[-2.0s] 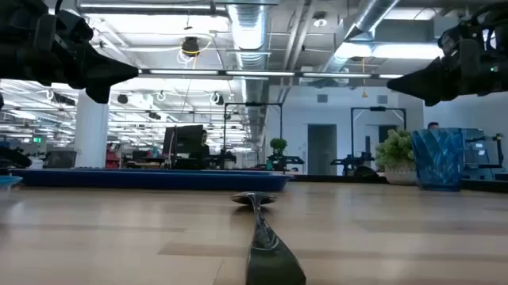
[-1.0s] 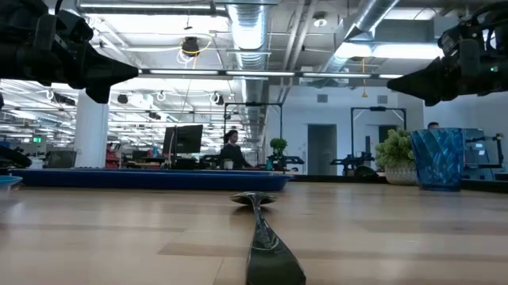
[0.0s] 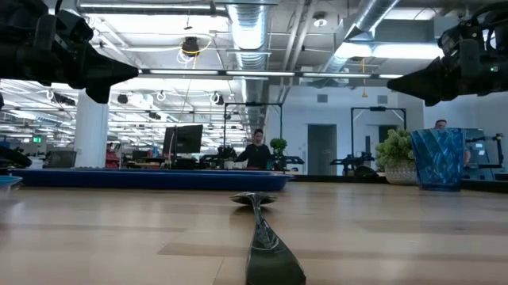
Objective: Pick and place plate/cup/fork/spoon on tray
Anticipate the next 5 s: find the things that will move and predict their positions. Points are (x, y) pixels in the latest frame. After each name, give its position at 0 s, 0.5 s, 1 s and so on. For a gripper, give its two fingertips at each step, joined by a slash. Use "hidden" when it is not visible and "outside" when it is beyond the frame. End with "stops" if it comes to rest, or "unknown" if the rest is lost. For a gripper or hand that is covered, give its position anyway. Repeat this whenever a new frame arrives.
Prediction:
blue tray: (149, 179) (149, 179) (149, 179) (149, 179) (149, 179) (149, 179) (158, 172) (181, 155) (210, 165) (240, 160) (245, 164)
robot's left gripper: (137, 74)/(137, 74) (137, 60)/(137, 60) (162, 79)/(162, 79) (194, 130)/(192, 128) (200, 166)/(196, 171) (191, 183)/(188, 187) (198, 177)/(197, 178) (231, 140)/(231, 140) (264, 159)/(264, 159) (299, 150)/(300, 150) (310, 159)/(311, 159)

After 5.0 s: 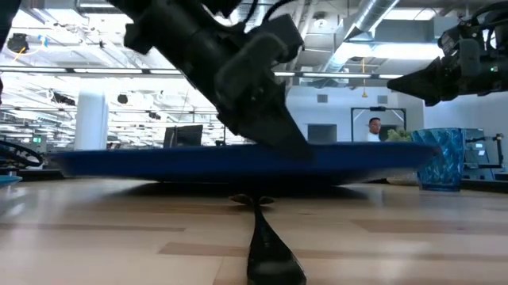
blue tray: (245, 164) (265, 169) (258, 170) (261, 178) (265, 175) (261, 178) (258, 186) stops
robot's left gripper: (310, 159)/(311, 159) (324, 173)/(325, 173) (326, 166)/(327, 166) (323, 181)/(324, 181) (327, 176)/(330, 176) (325, 176)/(330, 176) (327, 176)/(334, 175) (323, 87)/(326, 84) (276, 67)/(276, 67) (249, 72)/(249, 72) (231, 79)/(231, 79)

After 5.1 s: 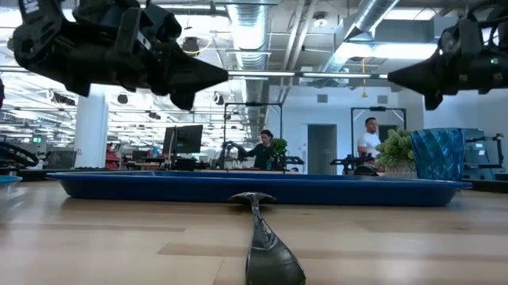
blue patterned cup: (438, 159) (438, 159) (438, 159) (438, 159) (438, 159) (430, 141) (393, 146) (355, 152) (338, 156) stops
robot's left gripper: (227, 75)/(227, 75) (214, 71)/(214, 71) (214, 72)/(214, 72) (213, 77)/(213, 77) (212, 81)/(212, 81) stops
robot's right gripper: (388, 76)/(387, 79) (392, 47)/(392, 48) (409, 92)/(409, 93) (420, 119)/(426, 119) (421, 136)/(427, 135) (422, 126)/(422, 126) (354, 103)/(355, 103) (339, 133)/(339, 133) (330, 136)/(331, 136) (330, 136)/(331, 137) (319, 98)/(320, 101)

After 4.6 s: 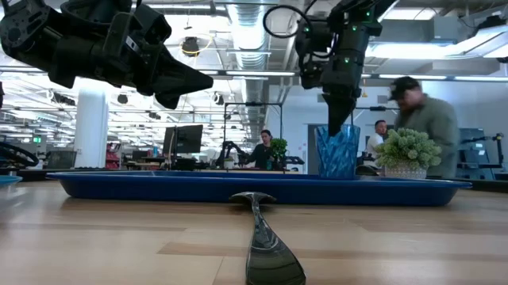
robot's left gripper: (212, 83)/(212, 83) (213, 83)/(213, 83) (213, 83)/(213, 83) (212, 84)/(212, 84) (211, 89)/(211, 89) (211, 91)/(211, 91) (211, 91)/(211, 91) (210, 91)/(210, 91) (209, 88)/(209, 88) (210, 83)/(208, 80) (163, 78)/(164, 74)
robot's right gripper: (330, 134)/(331, 135) (322, 82)/(323, 86) (367, 65)/(367, 67) outside outside outside outside outside (422, 81)/(426, 88) (304, 30)/(305, 40) (239, 25)/(237, 34)

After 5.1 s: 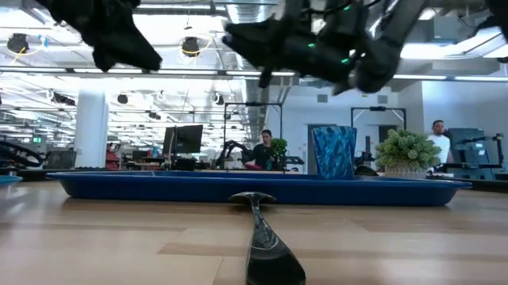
metal fork: (225, 40) (175, 43) (173, 36) (169, 32) (171, 31) (172, 31) (169, 34) (156, 32) (152, 30) (165, 53) (161, 112)
robot's left gripper: (159, 68)/(160, 63) (157, 45)/(160, 40) (159, 41)/(167, 28) (168, 37)/(175, 27) (180, 28)/(183, 22) (184, 24)/(185, 23) (184, 23)/(184, 23) (170, 22)/(170, 22) (165, 24)/(165, 24) (173, 59)/(173, 59) (185, 122)/(185, 122)
robot's right gripper: (226, 28)/(225, 37) (198, 13)/(196, 22) (198, 5)/(195, 14) (198, 1)/(195, 10) outside/(195, 5) outside/(196, 4) outside/(190, 17) (186, 11)/(186, 25) outside/(202, 19) (282, 78)/(282, 79) (319, 45)/(319, 45)

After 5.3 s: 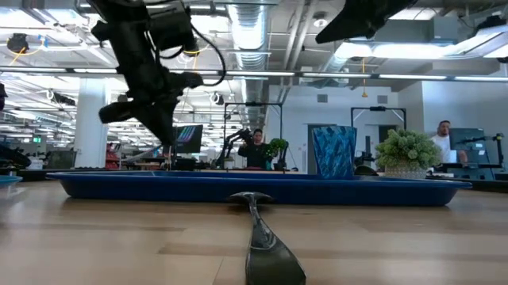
metal fork: (158, 147) (151, 158) (149, 169) (149, 173) (148, 173) (149, 175) stops
robot's left gripper: (170, 144)/(170, 144) (151, 164)/(151, 164) (153, 172)/(153, 172) (145, 176)/(146, 176) (149, 176)/(151, 175) (147, 179)/(150, 179) (147, 179)/(152, 178) (181, 155)/(184, 154) (179, 176)/(179, 176) (173, 176)/(173, 176) (175, 168)/(175, 168)

